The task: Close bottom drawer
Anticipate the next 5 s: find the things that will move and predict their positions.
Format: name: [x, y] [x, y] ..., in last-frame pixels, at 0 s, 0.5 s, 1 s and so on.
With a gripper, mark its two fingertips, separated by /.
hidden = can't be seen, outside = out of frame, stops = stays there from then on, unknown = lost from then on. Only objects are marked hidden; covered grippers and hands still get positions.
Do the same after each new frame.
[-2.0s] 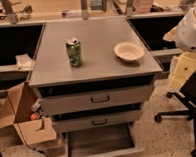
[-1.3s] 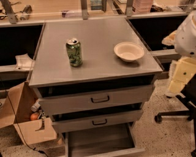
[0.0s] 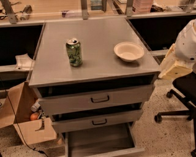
robot gripper with yellow fingers: [160, 69]/[159, 76] [161, 61]/[161, 65] [154, 68]/[153, 71] [146, 82]/[145, 85] [146, 92]/[146, 95] [144, 111]/[144, 115] [144, 118]/[143, 121] [137, 137]/[137, 139] [131, 148]/[130, 150] outside outside

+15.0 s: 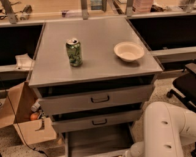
gray drawer with black handle: [101, 144] [101, 144] [101, 143] [101, 143] [100, 142] [100, 141] [100, 141] [99, 140] [99, 139] stops
robot gripper with yellow fingers: [121, 155]/[119, 156] [121, 155]/[120, 156] [120, 154]/[119, 156] [118, 153]/[117, 155] [115, 151]/[114, 153] [112, 149]/[111, 151] [111, 148]/[111, 151] [112, 147]/[111, 150] [111, 145]/[111, 148] [111, 143]/[110, 146] [111, 142]/[110, 145]

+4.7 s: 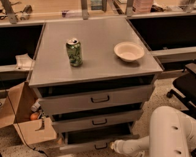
gray drawer with black handle: [99, 138] [99, 138] [98, 137] [98, 136] [98, 135] [98, 135] [98, 134] stops
robot gripper with yellow fingers: [111, 143]/[110, 145] [110, 142]/[109, 144] [110, 140]/[109, 142] [109, 138]/[108, 140] [109, 137]/[109, 140] [110, 136]/[109, 139] [109, 135]/[109, 137] [109, 134]/[109, 136] stops

